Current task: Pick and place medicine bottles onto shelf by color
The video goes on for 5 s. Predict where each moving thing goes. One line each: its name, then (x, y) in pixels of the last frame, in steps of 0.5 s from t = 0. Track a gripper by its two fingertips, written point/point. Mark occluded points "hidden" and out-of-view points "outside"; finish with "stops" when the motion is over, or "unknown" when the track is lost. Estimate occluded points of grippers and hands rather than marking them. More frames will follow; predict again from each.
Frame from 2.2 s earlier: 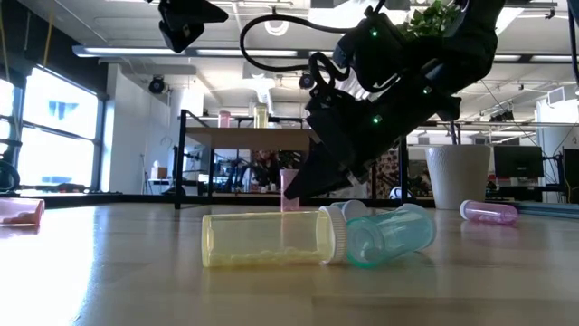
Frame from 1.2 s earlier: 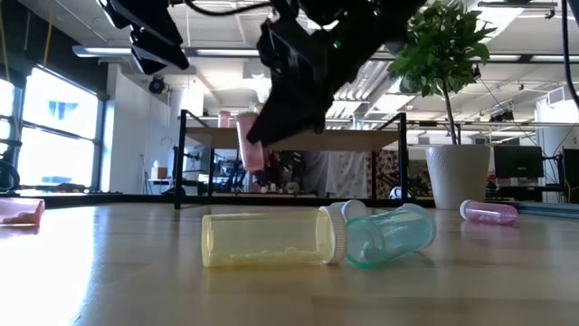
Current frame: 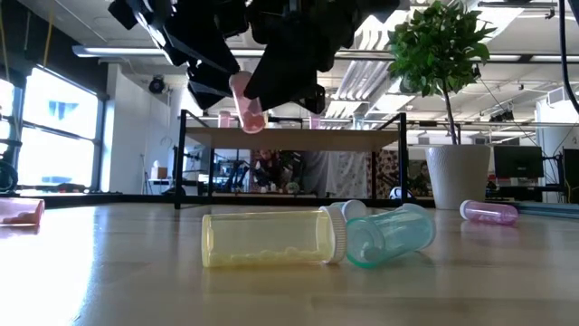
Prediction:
pink medicine bottle: (247, 102) (244, 97) (241, 94) (239, 91) (238, 98) (241, 111) (247, 111) (244, 104) (240, 97) (223, 100) (216, 105)
robot's left gripper: (241, 97)/(235, 76) (244, 96)/(238, 74) (239, 89)/(233, 69) (238, 88)/(233, 71) (238, 90)/(233, 75) (238, 105)/(234, 92) (251, 105)/(251, 96) (263, 92)/(264, 84) (244, 89)/(247, 84) (221, 88)/(225, 86) (214, 98)/(219, 96)
robot's right gripper: (251, 98)/(254, 107) (247, 90)/(251, 101) (243, 82)/(246, 94) (242, 83)/(246, 94) (241, 81)/(250, 105) (257, 73)/(267, 102) (278, 55)/(287, 76) (287, 51)/(295, 71) (306, 41)/(313, 58) (317, 51)/(324, 64) (323, 62)/(330, 73)

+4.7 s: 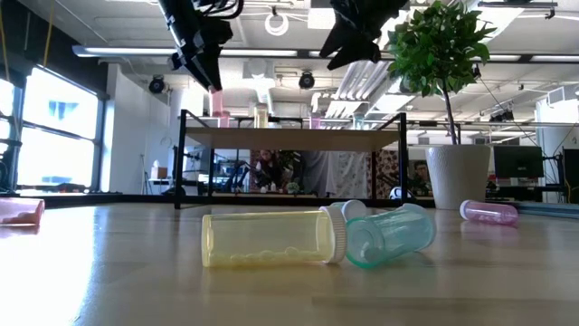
pink medicine bottle: (215, 101) (216, 107) (217, 113) stops
robot's left gripper: (214, 92)/(219, 90) (216, 106)/(221, 104) (216, 108)/(221, 106) (216, 108)/(221, 106) (214, 108)/(223, 105) (211, 90)/(220, 86) (220, 65)/(226, 55) (224, 38)/(223, 22) (203, 54)/(196, 33) (204, 36)/(194, 11) (204, 39)/(199, 13)
robot's right gripper: (321, 58)/(328, 69) (324, 63)/(331, 74) (324, 64)/(331, 74) (324, 64)/(331, 74) (324, 65)/(332, 75) (337, 54)/(345, 67) (351, 43)/(364, 61) (382, 21)/(404, 41) (465, 32)/(494, 52) outside outside

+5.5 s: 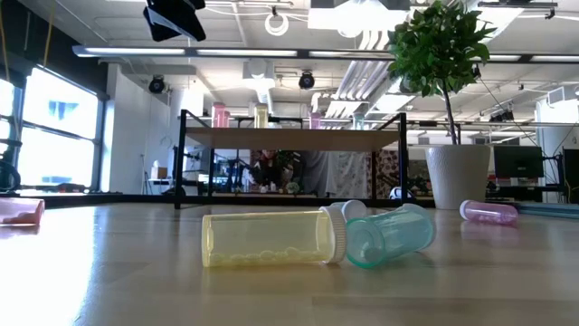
purple medicine bottle: hidden hidden hidden hidden (352, 68) (336, 67) (323, 67) (321, 73) (319, 76) (320, 80) (322, 103)
robot's left gripper: (202, 40)/(201, 12) (203, 40)/(203, 13) (204, 41)/(203, 14) (215, 50)/(215, 29) (224, 70)/(225, 57) (224, 79)/(227, 68) (224, 81)/(228, 70) stops
robot's right gripper: outside outside outside outside (373, 43)/(389, 59) (330, 54)/(340, 63) (325, 57)/(330, 61) (330, 57)/(333, 60) (322, 71)/(325, 74) (324, 72)/(326, 75) (323, 97)/(323, 98)

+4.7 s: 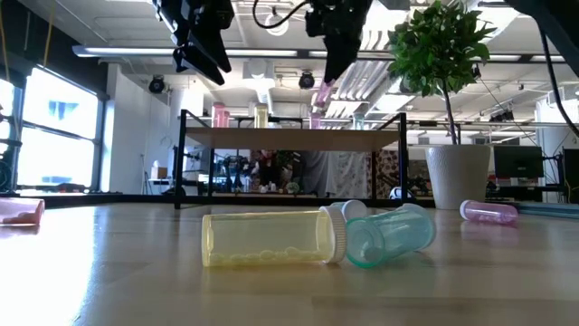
purple medicine bottle: (324, 92) (320, 110) (319, 114) stops
robot's right gripper: (326, 83)/(327, 86) (324, 102)/(324, 103) (322, 107)/(321, 107) (323, 109)/(322, 109) (322, 109)/(321, 109) (319, 108)/(319, 109) (313, 108)/(314, 108) (322, 90)/(324, 91) (341, 94)/(345, 97) (345, 116)/(349, 119) (333, 125)/(338, 128)

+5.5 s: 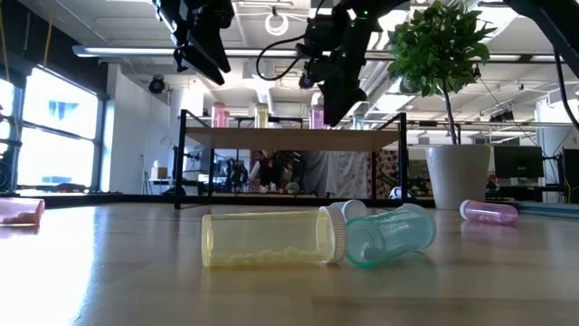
robot's left gripper: (223, 83)/(228, 73) (223, 83)/(228, 73) (206, 91)/(210, 81) (194, 84)/(195, 73) (153, 82)/(146, 72) (132, 69)/(118, 55) (125, 64)/(109, 49) (128, 62)/(115, 46) (135, 59)/(123, 41) stops
robot's right gripper: (326, 124)/(331, 126) (337, 120)/(342, 122) (340, 96)/(345, 99) (336, 72)/(342, 78) (354, 50)/(364, 58) (393, 19)/(406, 27) (470, 46)/(485, 58) (499, 64)/(525, 89) (431, 37)/(481, 61) (390, 65)/(443, 82) (381, 137)/(441, 152)

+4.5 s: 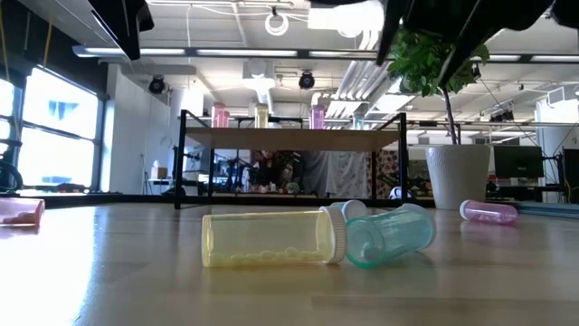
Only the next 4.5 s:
teal medicine bottle: (391, 236) (391, 236) (391, 236) (396, 238) (417, 239) (445, 239) (352, 151) (347, 73) (380, 24) (400, 2)
robot's left gripper: (135, 59)/(124, 42) (137, 59)/(126, 41) (138, 58)/(128, 40) (139, 58)/(127, 40) (139, 58)/(127, 40) (141, 58)/(129, 41) (142, 58)/(130, 41) (145, 57)/(134, 39) (162, 59)/(157, 47) (193, 64)/(193, 58)
robot's right gripper: (390, 65)/(443, 82) (381, 137)/(441, 152) (360, 190)/(416, 204) (382, 225)/(440, 236) (398, 236)/(449, 245) (422, 239)/(448, 243) (329, 153)/(348, 162) (338, 73)/(350, 79) (376, 25)/(384, 29) outside

